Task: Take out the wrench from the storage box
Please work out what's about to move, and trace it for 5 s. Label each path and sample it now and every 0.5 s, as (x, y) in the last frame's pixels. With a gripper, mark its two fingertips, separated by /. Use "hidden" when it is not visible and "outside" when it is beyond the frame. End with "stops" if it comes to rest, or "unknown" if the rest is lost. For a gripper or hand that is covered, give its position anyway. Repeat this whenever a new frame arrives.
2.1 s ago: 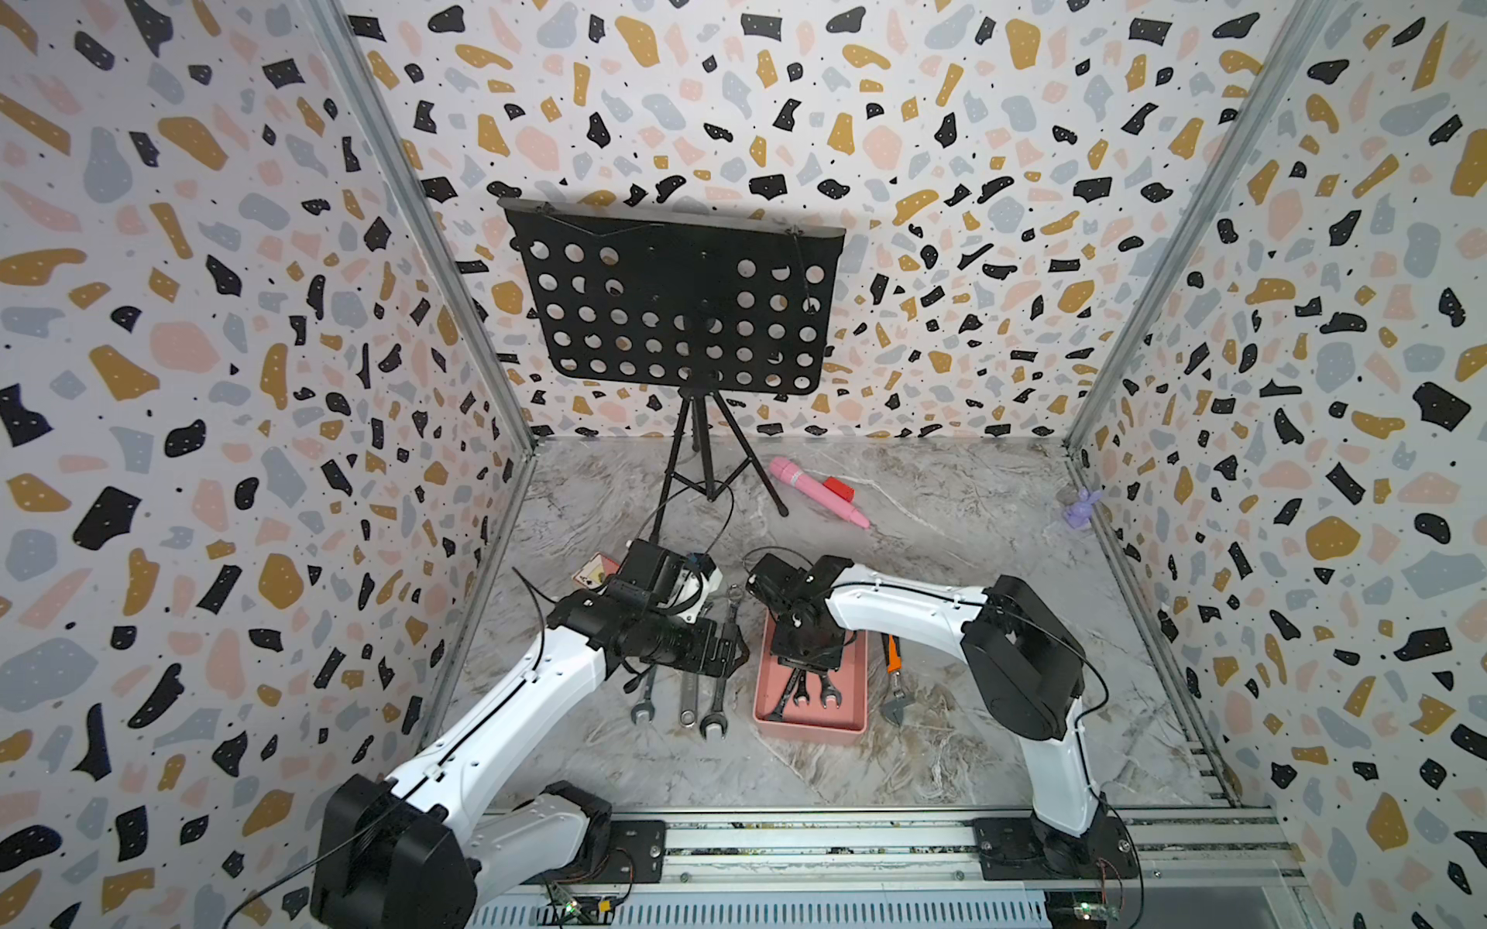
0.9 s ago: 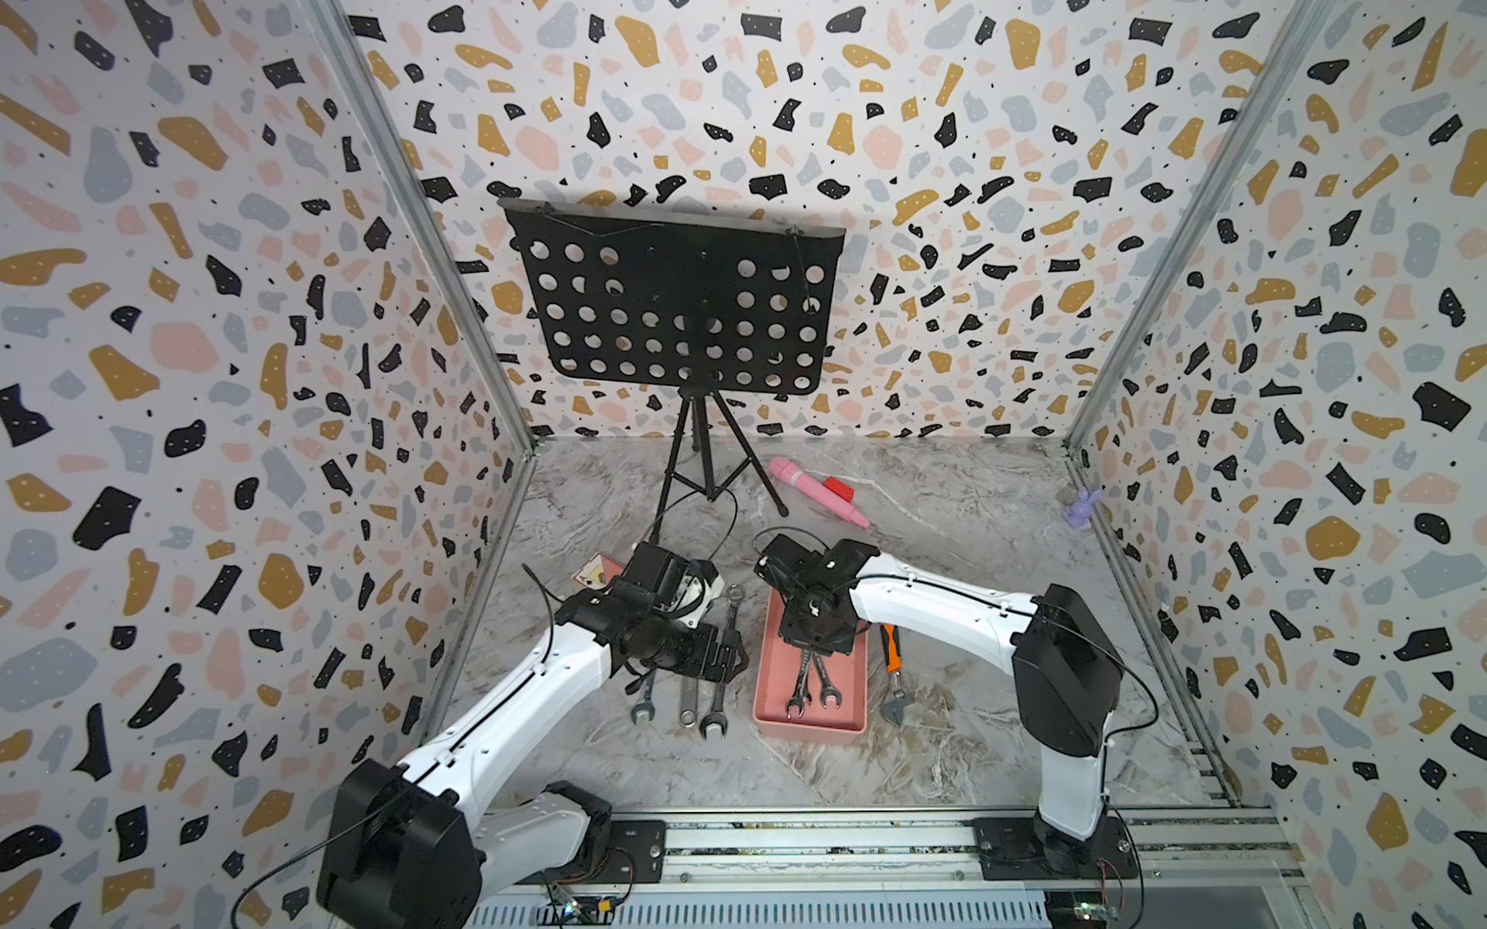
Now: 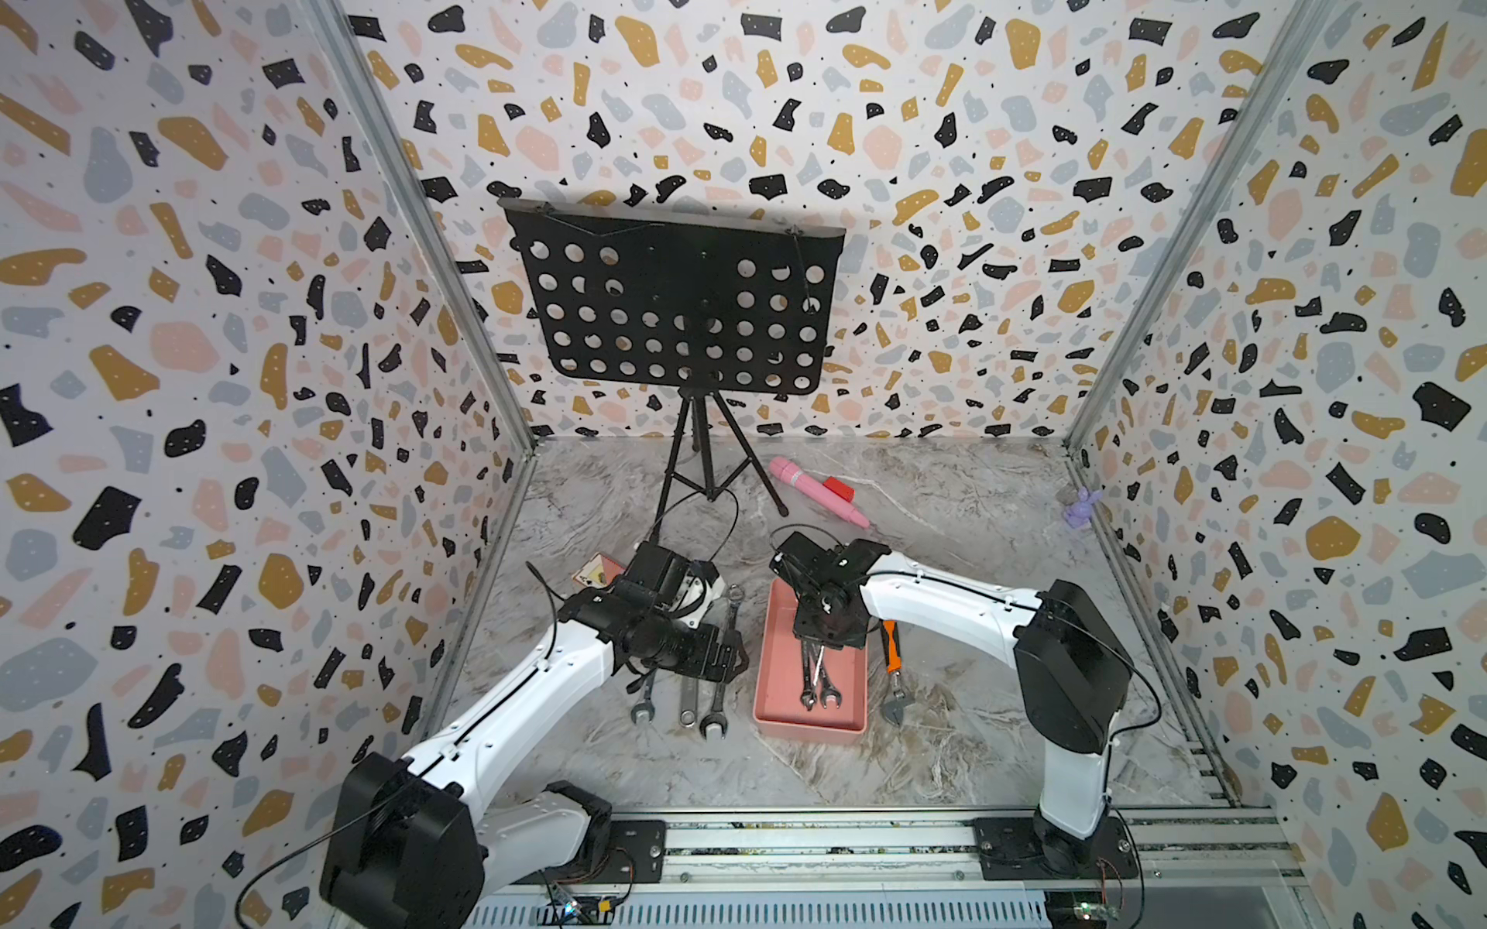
thin silver wrench: (815, 664) (820, 653) (833, 635) (931, 658) (928, 672) (933, 679) (938, 671) stops
left gripper: (741, 669)/(748, 653) (743, 669)/(750, 653) (757, 645)/(764, 629) (762, 641)/(769, 625) (762, 641)/(769, 625) (762, 641)/(769, 625) (762, 643)/(769, 627) (762, 643)/(769, 627) (750, 648)/(757, 632) (741, 653)/(748, 636) (739, 655)/(746, 639)
right gripper: (813, 643)/(827, 646) (818, 632)/(832, 635) (831, 617)/(843, 619) (927, 628)/(939, 631) (921, 646)/(933, 646) (921, 652)/(933, 652) (926, 649)/(940, 649) (925, 648)/(948, 650) (885, 611)/(911, 615) (799, 655)/(825, 660) (793, 671)/(818, 671)

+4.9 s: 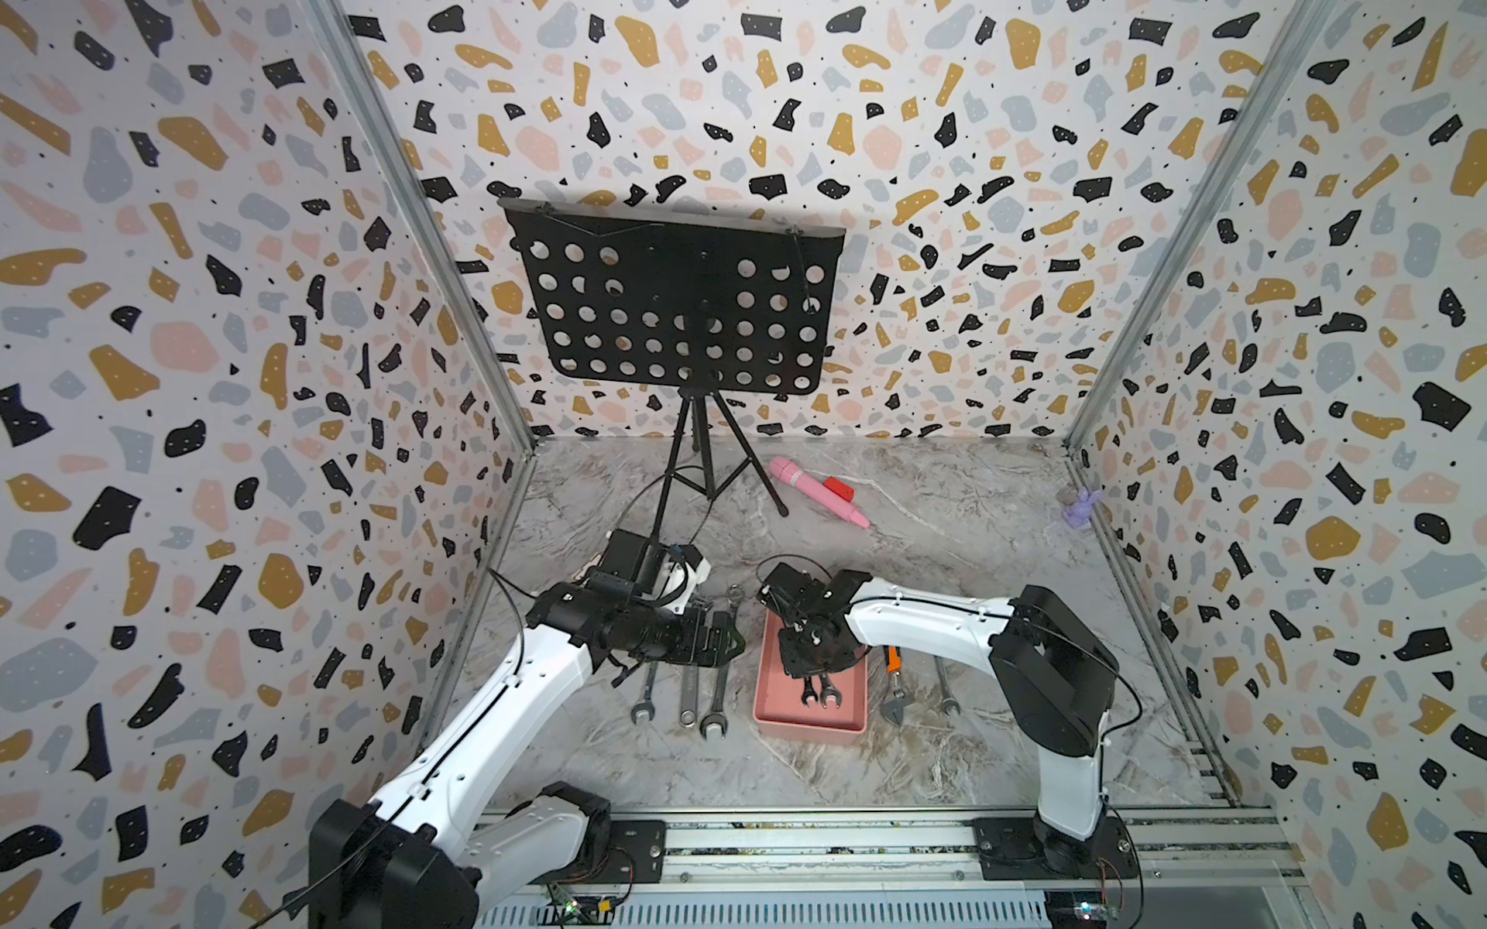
silver combination wrench: (804, 657) (804, 657) (802, 657) (806, 655) (816, 637) (891, 621) (951, 649) (964, 659) stops
right gripper: (792, 671)/(818, 671) (794, 667)/(816, 667) (797, 665)/(811, 665) (801, 662)/(813, 662) (810, 644)/(821, 644) (884, 624)/(896, 624) (944, 655)/(958, 655) (957, 664)/(971, 664) (920, 649)/(938, 651) (874, 631)/(896, 635) (813, 664)/(836, 661)

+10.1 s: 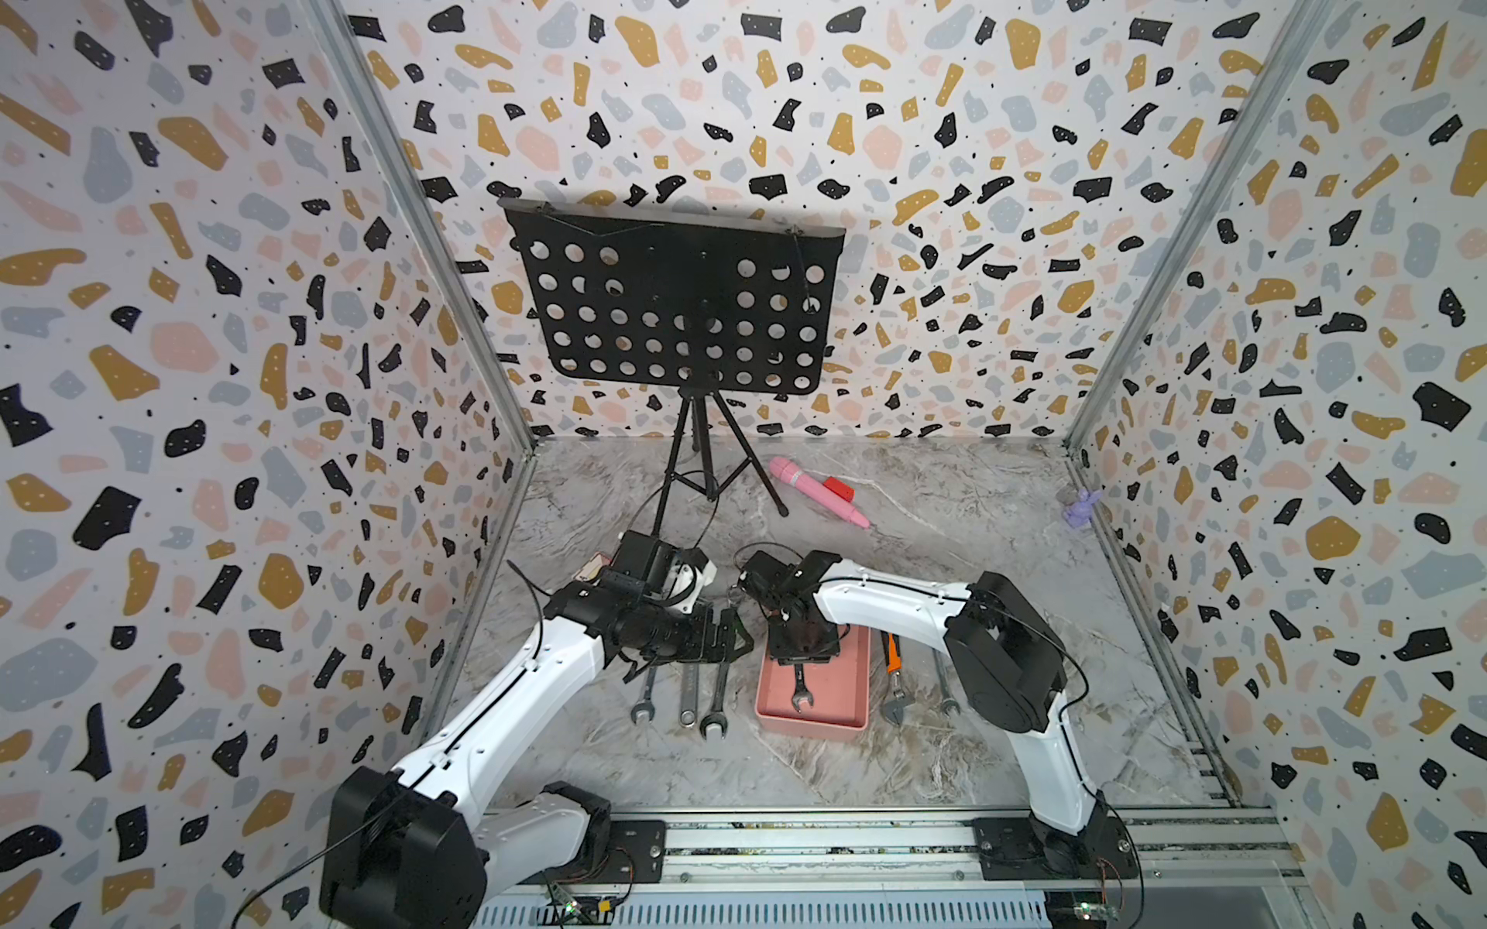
silver open-end wrench: (797, 660) (813, 657) (813, 657) (822, 653) (829, 644) (862, 626) (932, 635) (934, 660) (930, 659) stops
left gripper: (746, 650)/(753, 634) (746, 653)/(753, 636) (746, 653)/(753, 636) (746, 653)/(753, 636) (746, 653)/(753, 636) (754, 644)/(761, 628) (788, 636)/(795, 620) (788, 634)/(795, 618) (786, 634)/(793, 618) (779, 636)/(786, 618) (723, 621)/(729, 601)
right gripper: (788, 662)/(811, 662) (804, 662)/(822, 662) (806, 660)/(820, 660) (815, 655)/(829, 655) (822, 646)/(836, 646) (855, 626)/(869, 626) (929, 637)/(942, 637) (940, 652)/(954, 652) (925, 656)/(940, 656) (917, 649)/(936, 651) (933, 608)/(949, 616)

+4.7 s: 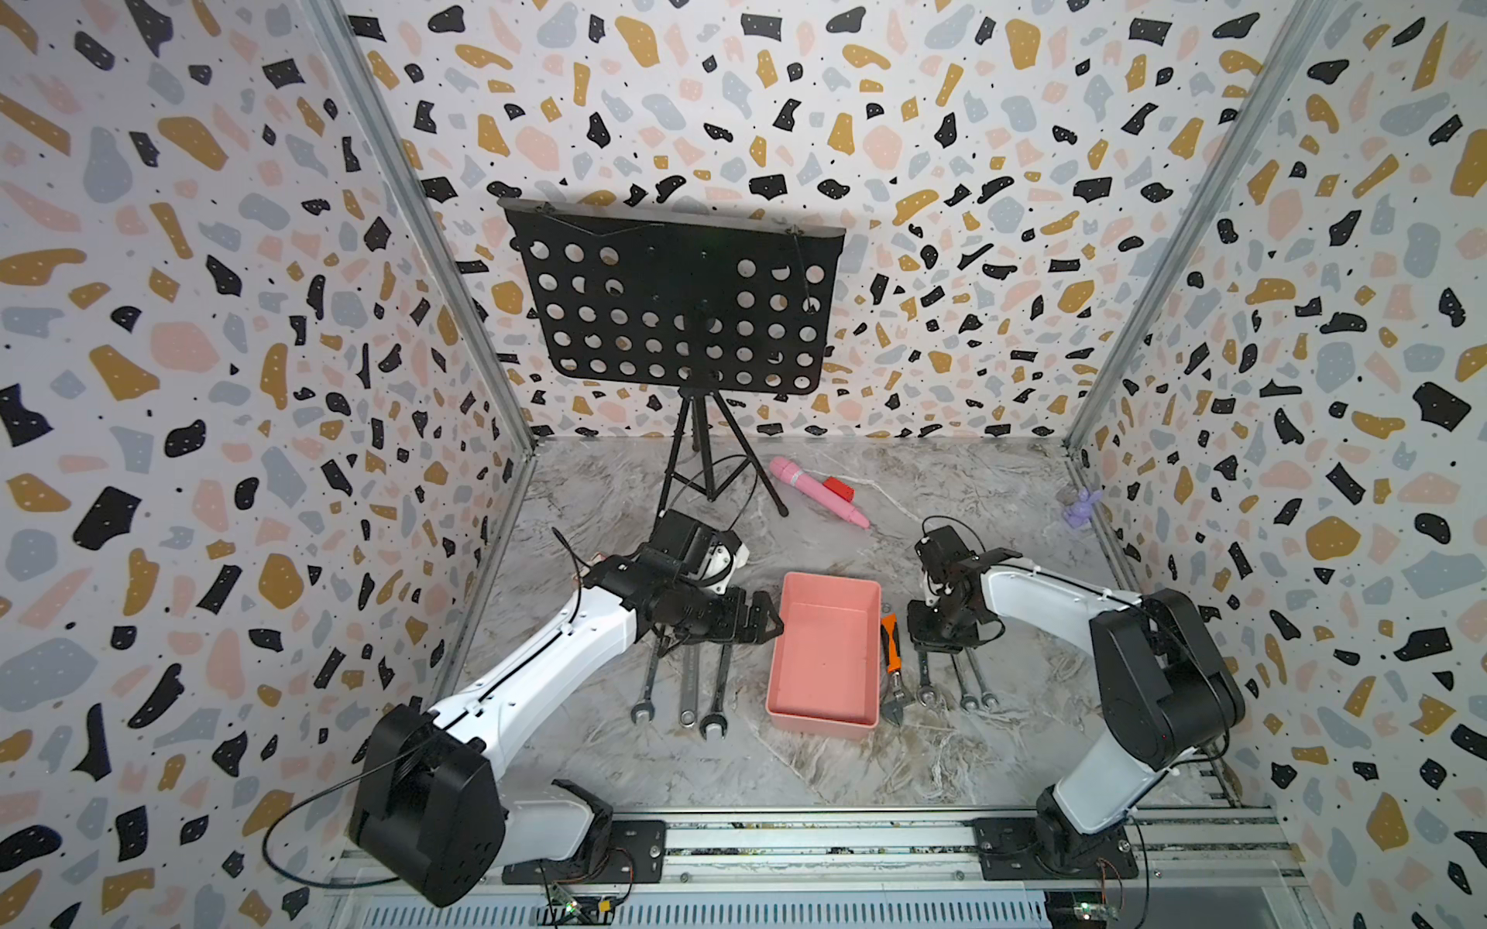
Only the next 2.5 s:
left gripper: (776, 636)/(783, 618) (688, 610)/(691, 588) (646, 594)/(642, 568) stops
right gripper: (913, 646)/(934, 648) (955, 598)/(967, 596) (994, 604)/(1002, 572) (999, 597)/(1008, 564) (996, 585)/(1004, 551) (994, 578)/(1001, 543)

